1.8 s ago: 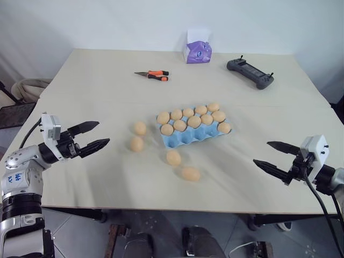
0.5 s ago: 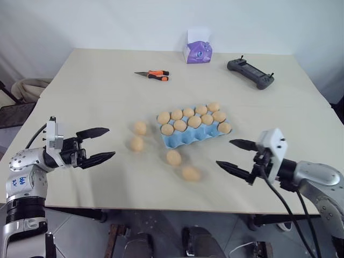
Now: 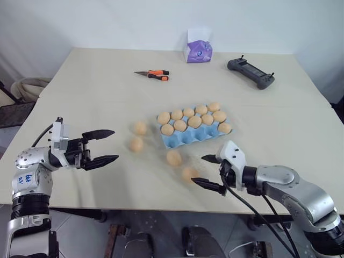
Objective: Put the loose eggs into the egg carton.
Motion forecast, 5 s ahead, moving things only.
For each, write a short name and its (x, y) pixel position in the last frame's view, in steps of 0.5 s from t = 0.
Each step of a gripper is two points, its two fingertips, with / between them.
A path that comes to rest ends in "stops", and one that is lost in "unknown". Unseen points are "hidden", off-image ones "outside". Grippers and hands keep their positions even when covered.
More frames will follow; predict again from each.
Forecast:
brown egg: (191, 174) (191, 174) (201, 140) (209, 119) (211, 123) (210, 128) (210, 128) (210, 128) (210, 128) (212, 128) (214, 128)
left gripper: (115, 132)/(119, 156) (114, 135)/(119, 160) (114, 133)/(119, 157) (113, 133)/(119, 156) (111, 132)/(118, 155) (110, 131)/(117, 153) (104, 128)/(114, 150) (87, 134)/(102, 153) (92, 143)/(109, 160) (132, 147)/(149, 163) (172, 152)/(189, 167)
right gripper: (201, 157)/(191, 178) (191, 163)/(182, 184) (203, 132)/(193, 146) (212, 114)/(201, 123) (213, 117)/(203, 127) (211, 119)/(200, 132) (218, 115)/(205, 133) (244, 130)/(234, 150) (260, 142)/(252, 163) (261, 140)/(252, 161) (262, 138)/(252, 158)

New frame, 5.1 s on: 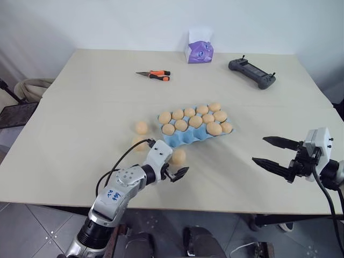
brown egg: (178, 157) (182, 157) (192, 138) (202, 126) (203, 125) (202, 131) stops
brown egg: (139, 144) (139, 144) hidden (139, 144) (139, 144) (139, 144) hidden hidden hidden (139, 143) (159, 136)
left gripper: (173, 152)/(189, 167) (179, 150)/(191, 161) (190, 131)/(203, 143) (200, 119)/(212, 131) (200, 118)/(211, 129) (201, 116)/(214, 131) (174, 119)/(189, 137) (155, 124)/(172, 138) (140, 129)/(158, 139) (130, 135)/(148, 142) (151, 130)/(167, 137)
right gripper: (262, 138)/(252, 158) (262, 139)/(251, 159) (259, 145)/(248, 165) (257, 149)/(246, 168) (257, 150)/(245, 169) (257, 148)/(245, 167) (257, 146)/(245, 165) (255, 144)/(243, 163) (252, 143)/(241, 162) stops

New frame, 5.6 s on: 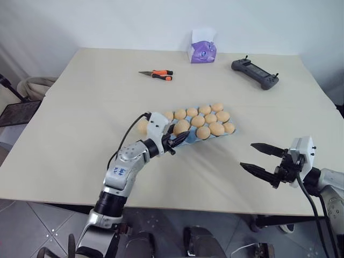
brown egg: (182, 127) (187, 132) (189, 137) (190, 137) (189, 137) (189, 137) stops
brown egg: (144, 127) (146, 127) (146, 127) (147, 127) (146, 127) (145, 127) (147, 127) (149, 127) (175, 129) (176, 138) (173, 139)
left gripper: (176, 124)/(190, 132) (185, 123)/(197, 134) (181, 112)/(197, 127) (142, 125)/(160, 137) (118, 142)/(137, 153) (133, 111)/(153, 120) (139, 116)/(155, 123) (144, 121)/(156, 127) (170, 123)/(182, 132) (171, 122)/(188, 135) (155, 142)/(168, 159)

